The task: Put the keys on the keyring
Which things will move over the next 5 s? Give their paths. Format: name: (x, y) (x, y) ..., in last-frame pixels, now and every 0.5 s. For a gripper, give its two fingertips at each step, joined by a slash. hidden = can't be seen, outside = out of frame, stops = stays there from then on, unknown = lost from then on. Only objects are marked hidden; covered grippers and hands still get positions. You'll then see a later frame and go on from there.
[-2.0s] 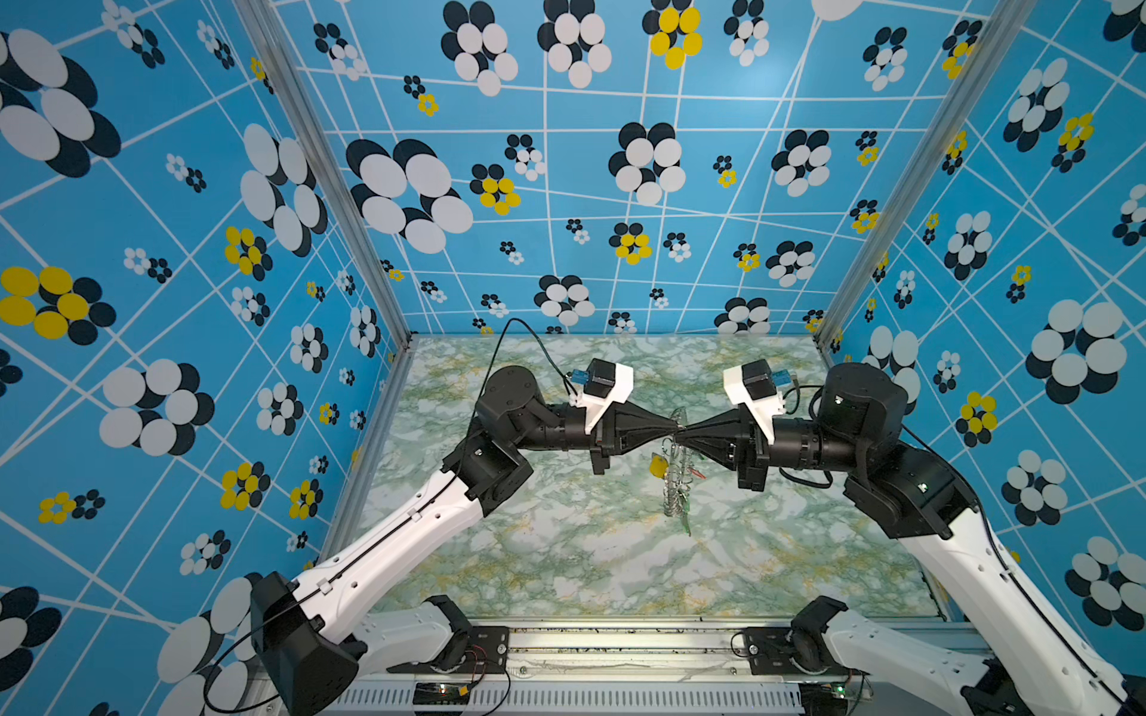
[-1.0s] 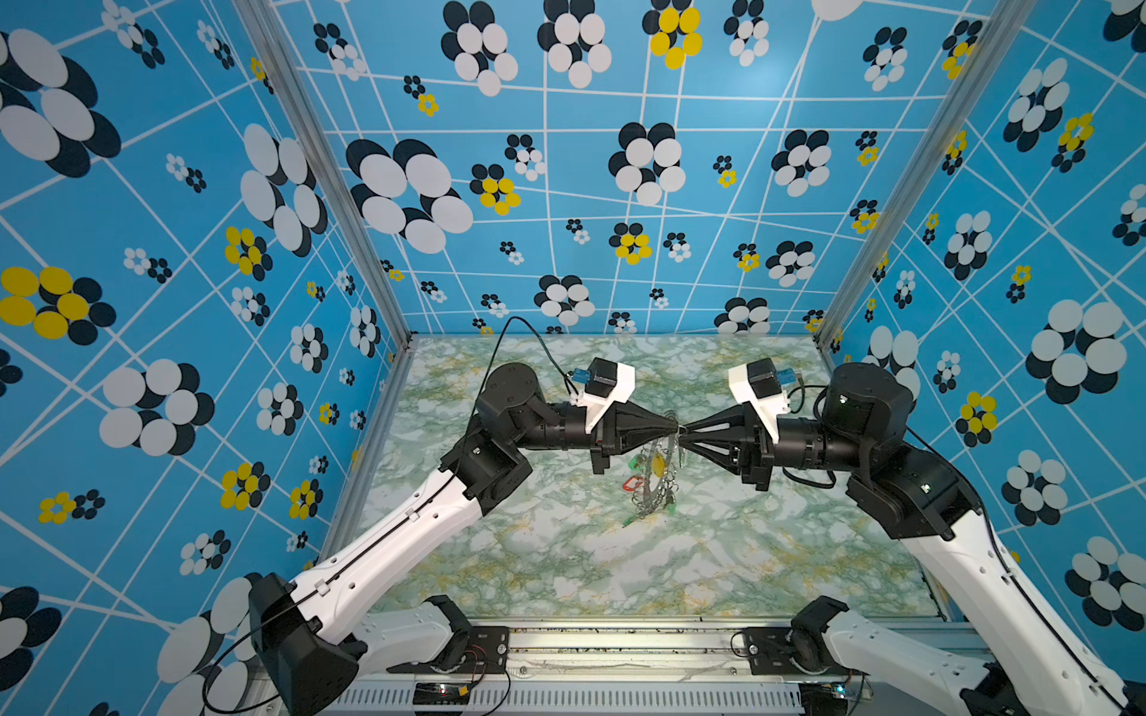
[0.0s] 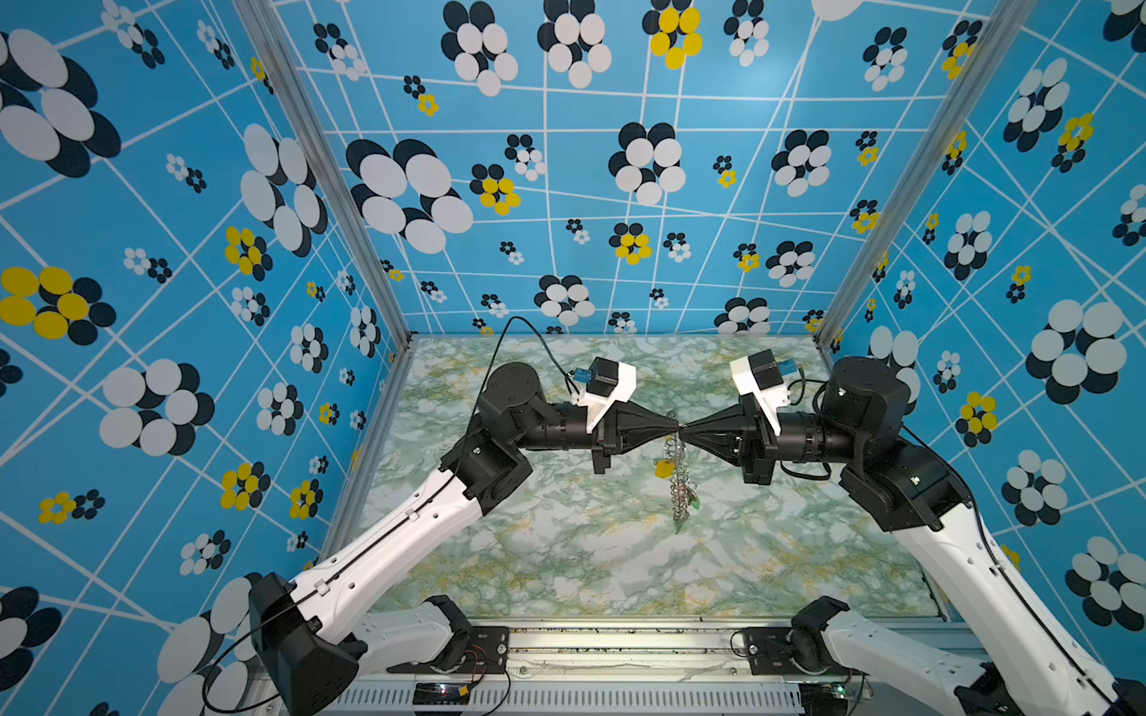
robot's left gripper: (677, 426)/(677, 427) (677, 426)/(677, 428) (669, 410)/(674, 442) (678, 438)/(681, 454) (676, 436)/(679, 451) (681, 444)/(681, 445) (682, 446)/(682, 447) (682, 448)/(682, 449) (681, 446)/(681, 447) (676, 425)/(676, 426) (679, 423)/(680, 424)
robot's right gripper: (680, 433)/(680, 433) (681, 434)/(681, 434) (689, 440)/(689, 440) (682, 448)/(682, 448) (681, 449)/(681, 449) (682, 450)/(682, 450) (682, 451)/(682, 451) (682, 453)/(682, 453) (683, 454)/(684, 448) (687, 457)/(690, 439) (688, 440)/(690, 425)

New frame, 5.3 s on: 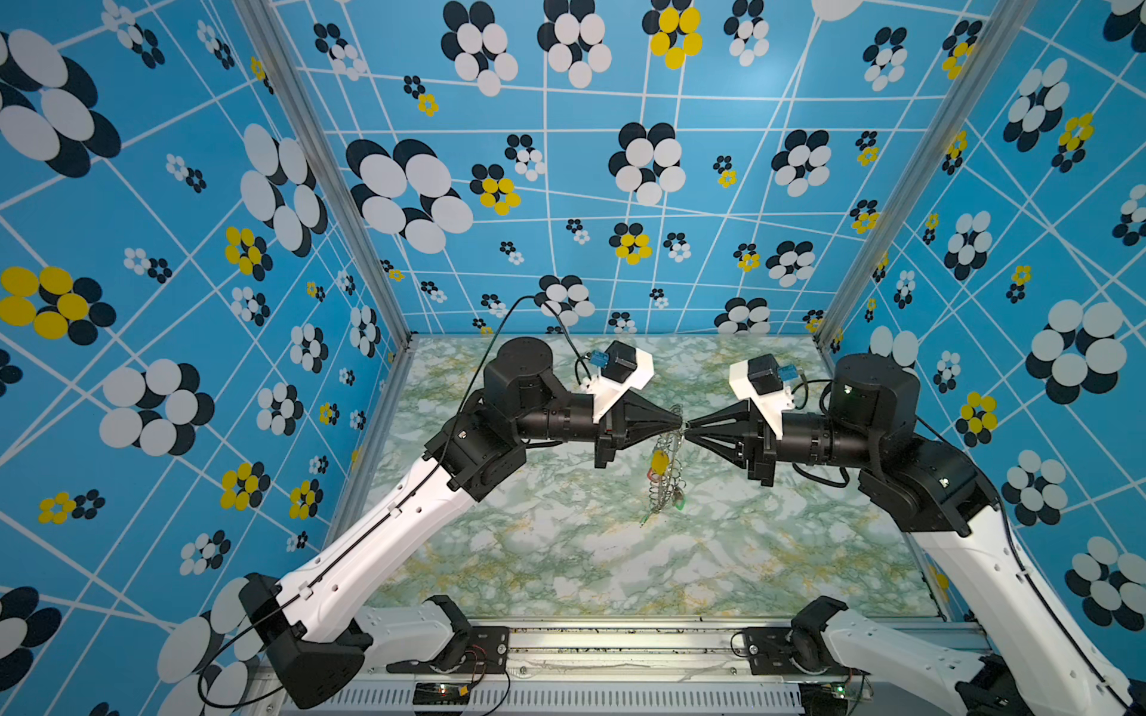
large metal keyring with tagged keys: (668, 462) (662, 462) (665, 456) (671, 448) (677, 440) (675, 458) (675, 447) (674, 450) stops
robot's left gripper: (680, 421)/(680, 422) (680, 416)/(680, 417) (682, 405)/(682, 406) (684, 395)/(685, 396) (684, 399)/(684, 400) (684, 404)/(684, 405) (684, 403)/(684, 404) (685, 404)/(685, 406) (684, 402)/(684, 403) (684, 404)/(684, 405) (676, 399)/(679, 414)
robot's right gripper: (686, 433)/(687, 427) (685, 434)/(685, 434) (679, 427)/(679, 427) (674, 437)/(675, 425) (699, 436)/(703, 417) (694, 413)/(697, 398) (686, 415)/(687, 404) (686, 413)/(686, 406) (685, 410)/(685, 410) (686, 413)/(686, 413) (686, 423)/(686, 423)

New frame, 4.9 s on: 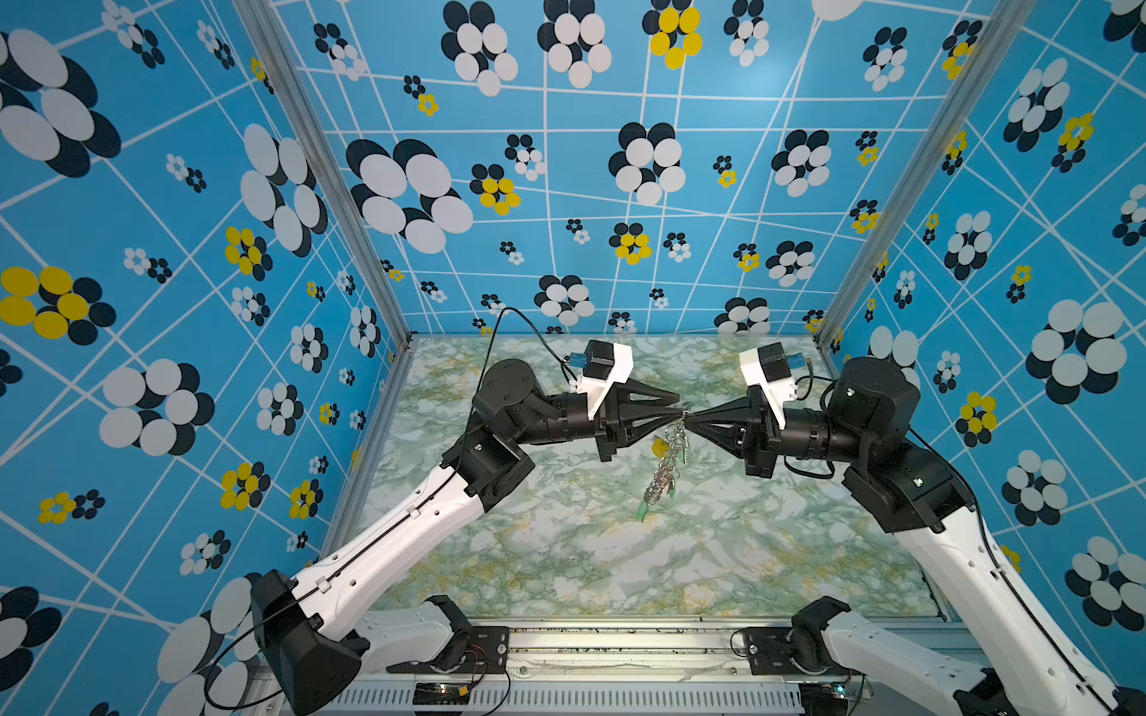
robot's left gripper: (678, 398)/(681, 412) (672, 399)/(675, 423) (680, 421)/(682, 443) (685, 428)/(686, 440) (687, 430)/(689, 442) (687, 434)/(687, 435) (688, 432)/(688, 433) (686, 430)/(686, 432) (680, 409)/(680, 410) (686, 396)/(687, 397) (689, 394)/(690, 395)

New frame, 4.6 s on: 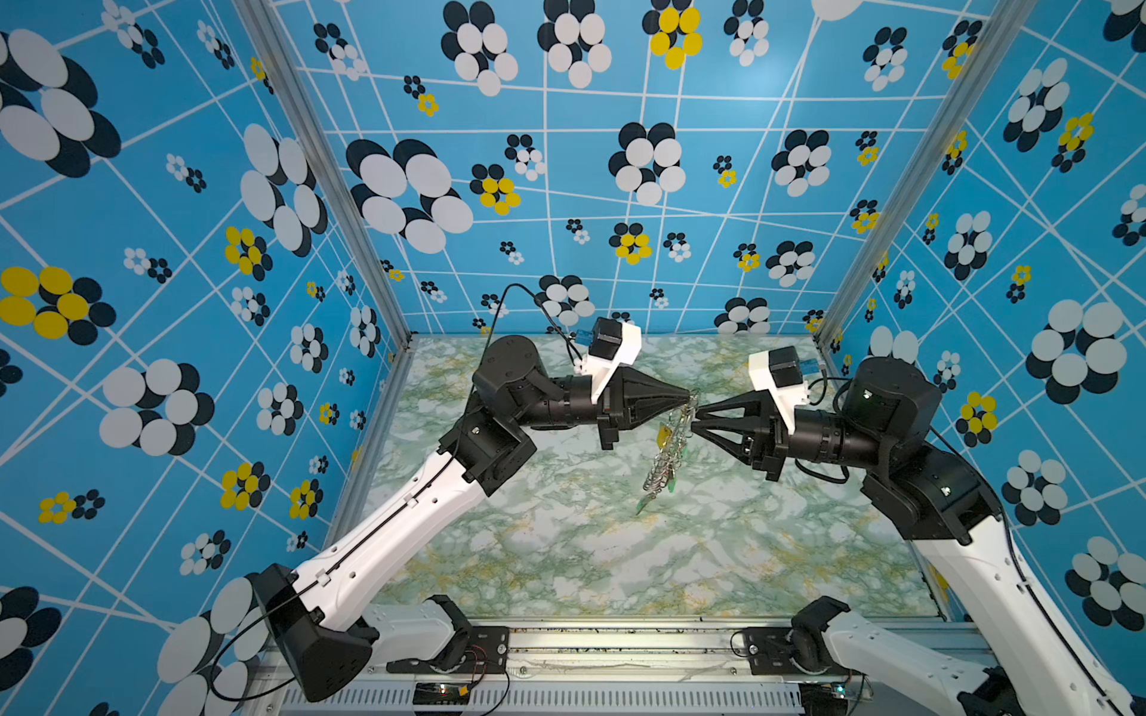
robot's right gripper: (692, 425)/(694, 413) (692, 421)/(692, 417) (686, 416)/(686, 416) (690, 431)/(691, 417) (702, 430)/(703, 412) (696, 412)/(696, 412) (690, 413)/(690, 413) (681, 417)/(681, 406) (700, 424)/(701, 405) (695, 402)/(696, 388) (693, 394)/(693, 390)

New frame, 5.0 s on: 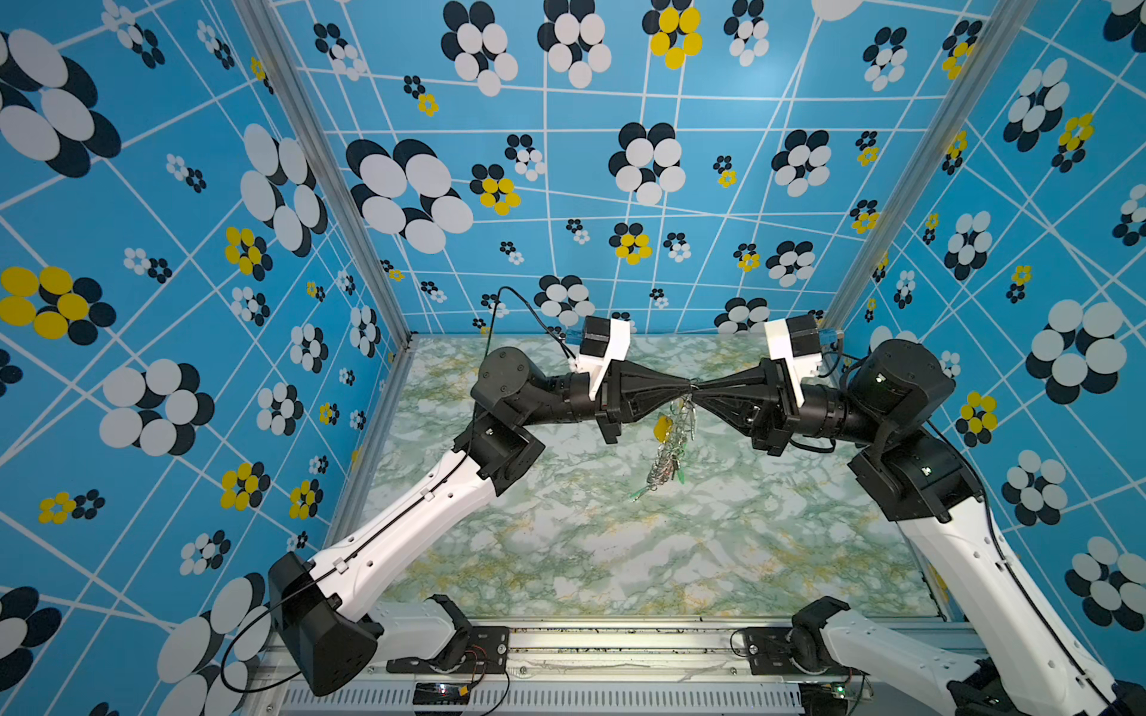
large metal keyring with tagged keys: (675, 437) (673, 435) (672, 439) (667, 442) (675, 449) (673, 471) (668, 471) (663, 468) (670, 475) (674, 465) (676, 454)
robot's left gripper: (689, 385)/(689, 386) (689, 385)/(689, 386) (689, 386)/(689, 387) (688, 384)/(689, 385) (681, 382)/(686, 411) (679, 415)/(683, 439) (681, 434)/(683, 443) (681, 438)/(681, 439) (678, 435)/(678, 437) (680, 420)/(680, 421) (684, 410)/(684, 412)
robot's right gripper: (693, 394)/(693, 390) (691, 394)/(690, 390) (690, 397)/(690, 391) (690, 395)/(690, 395) (693, 407)/(693, 407) (684, 433)/(684, 433) (682, 440)/(682, 440) (684, 442)/(684, 442) (687, 444)/(689, 429) (690, 437)/(694, 421) (686, 433)/(688, 422)

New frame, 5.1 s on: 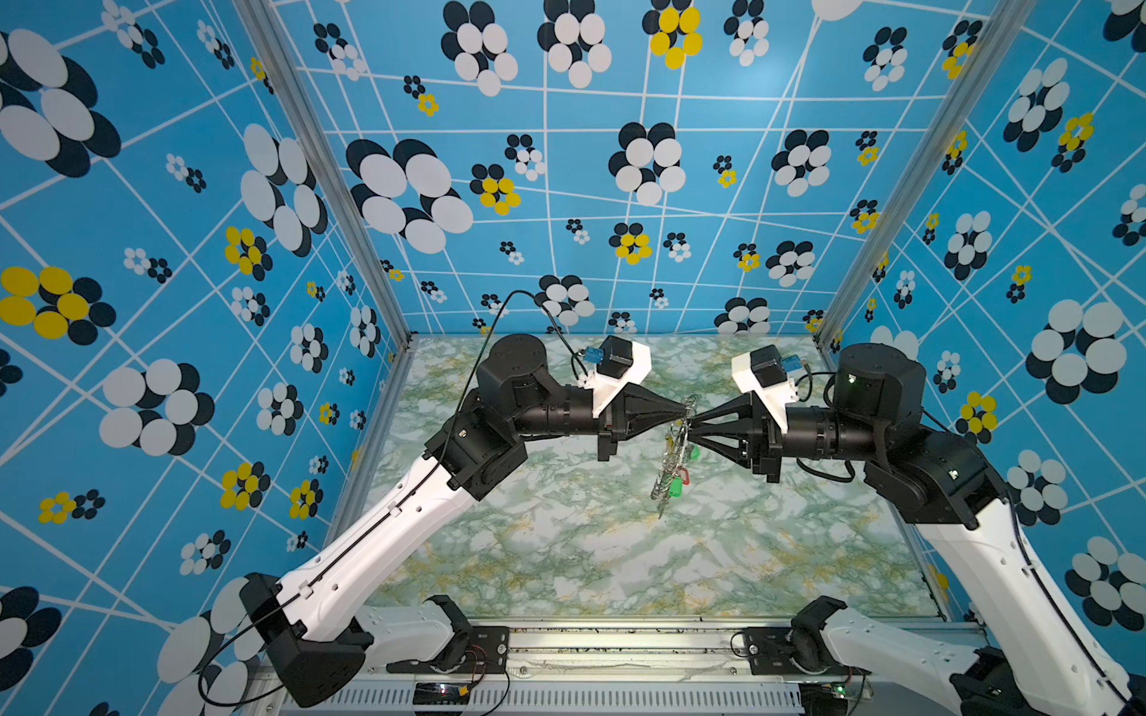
large metal keyring with tagged keys: (677, 451) (676, 451) (670, 443) (677, 424) (678, 428) (679, 437) (680, 445) (679, 441) stops
robot's right gripper: (687, 434)/(688, 423) (688, 429)/(688, 421) (683, 419)/(683, 419) (676, 434)/(675, 423) (691, 450)/(692, 426) (698, 455)/(700, 420) (694, 435)/(699, 403) (686, 425)/(692, 399) (686, 417)/(690, 403) (690, 410)/(691, 408) (695, 417)/(695, 416)

